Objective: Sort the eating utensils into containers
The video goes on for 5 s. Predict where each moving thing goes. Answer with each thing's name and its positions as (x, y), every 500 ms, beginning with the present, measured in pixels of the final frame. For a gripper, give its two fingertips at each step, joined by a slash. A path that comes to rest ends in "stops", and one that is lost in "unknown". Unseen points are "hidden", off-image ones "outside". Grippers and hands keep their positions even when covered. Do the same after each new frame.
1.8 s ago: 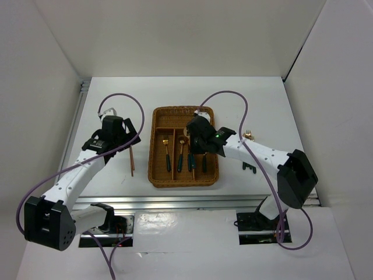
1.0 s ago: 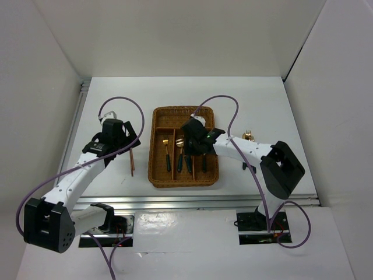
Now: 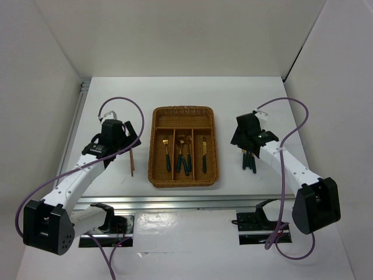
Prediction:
gold knife with dark green handle: (244, 152) (244, 152) (244, 152) (243, 151) (241, 150) (235, 148) (219, 148) (205, 152) (202, 157) stops
robot's right gripper: (236, 141)/(248, 146) (237, 152)/(246, 155) (239, 154)/(247, 157) (238, 154)/(246, 157) (237, 156)/(241, 157) (235, 156)/(237, 157) (212, 142)/(215, 142) (205, 159)/(207, 159) (201, 160)/(209, 161) (216, 137)/(236, 142) (237, 150)/(251, 156)

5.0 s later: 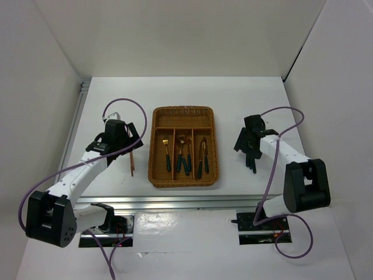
gold fork with dark green handle: (248, 149) (248, 149) (249, 149) (249, 149) (248, 148) (242, 146) (237, 143) (211, 135) (182, 144) (171, 145) (168, 148)
robot's right gripper: (237, 150)/(251, 156) (236, 153)/(247, 157) (238, 153)/(248, 157) (239, 153)/(250, 157) (240, 153)/(251, 157) (241, 155)/(246, 156) (238, 154)/(241, 154) (208, 138)/(211, 138) (182, 154)/(184, 154) (170, 152)/(173, 152) (167, 155)/(170, 155)

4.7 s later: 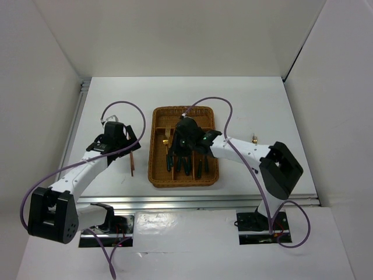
gold fork with dark green handle: (170, 145) (167, 150) (164, 154) (161, 158) stops
robot's right gripper: (169, 154)/(171, 154) (165, 156)/(169, 156) (162, 154)/(169, 156) (204, 129)/(218, 133) (246, 146)/(258, 152) (247, 156)/(257, 162) (247, 158)/(256, 164) (246, 157)/(254, 161) (246, 156)/(254, 161) (246, 158)/(253, 162) (247, 160)/(251, 162)

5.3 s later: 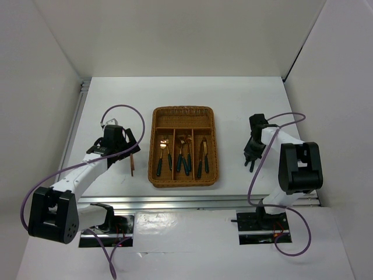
gold knife with dark green handle: (251, 149) (238, 125) (217, 131) (204, 138) (204, 143) (205, 153) (202, 157) stops
robot's right gripper: (248, 159)/(250, 160) (235, 135)/(237, 136) (216, 144)/(218, 144) (204, 150)/(206, 150) (200, 156)/(202, 156) (202, 164)/(205, 164) (198, 151)/(211, 153) (241, 143)/(257, 151) (243, 157)/(259, 163) (247, 156)/(260, 163) (248, 159)/(256, 164)

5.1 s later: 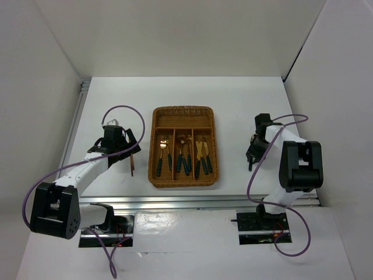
gold fork with dark green handle: (252, 152) (250, 150) (235, 142) (183, 136) (173, 144) (165, 152) (163, 156) stops
robot's left gripper: (123, 155)/(139, 148) (122, 155)/(138, 148) (122, 156)/(138, 148) (120, 156)/(136, 148) (116, 155)/(132, 146) (116, 156)/(132, 147) (117, 157)/(131, 149) (115, 162)/(127, 155) (116, 163)/(128, 156) (119, 161)/(131, 156) (124, 156)/(130, 154)
robot's right gripper: (249, 160)/(253, 163) (248, 160)/(250, 162) (236, 140)/(238, 142) (180, 144)/(183, 144) (162, 153)/(165, 154) (161, 158)/(167, 158) (161, 143)/(176, 143) (190, 131)/(206, 133) (193, 131)/(209, 134) (196, 133)/(212, 135) (198, 134)/(214, 137)

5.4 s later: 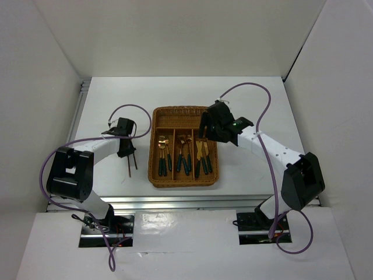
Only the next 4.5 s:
brown wooden chopstick: (128, 156) (128, 155) (127, 155) (136, 140) (152, 123) (172, 125) (183, 123) (184, 126) (184, 126) (183, 123)
robot's left gripper: (126, 155)/(128, 154) (127, 154)/(128, 153) (126, 155)/(127, 155) (133, 136)/(135, 136) (152, 124)/(153, 123) (173, 129)/(173, 128) (181, 125)/(182, 123) (180, 133)/(181, 132) (183, 128)/(184, 127) (183, 122)/(184, 120)
robot's right gripper: (199, 135)/(215, 138) (200, 135)/(216, 138) (201, 134)/(217, 137) (212, 129)/(228, 134) (221, 128)/(237, 134) (223, 127)/(240, 133) (224, 128)/(241, 134) (222, 132)/(238, 137) stops

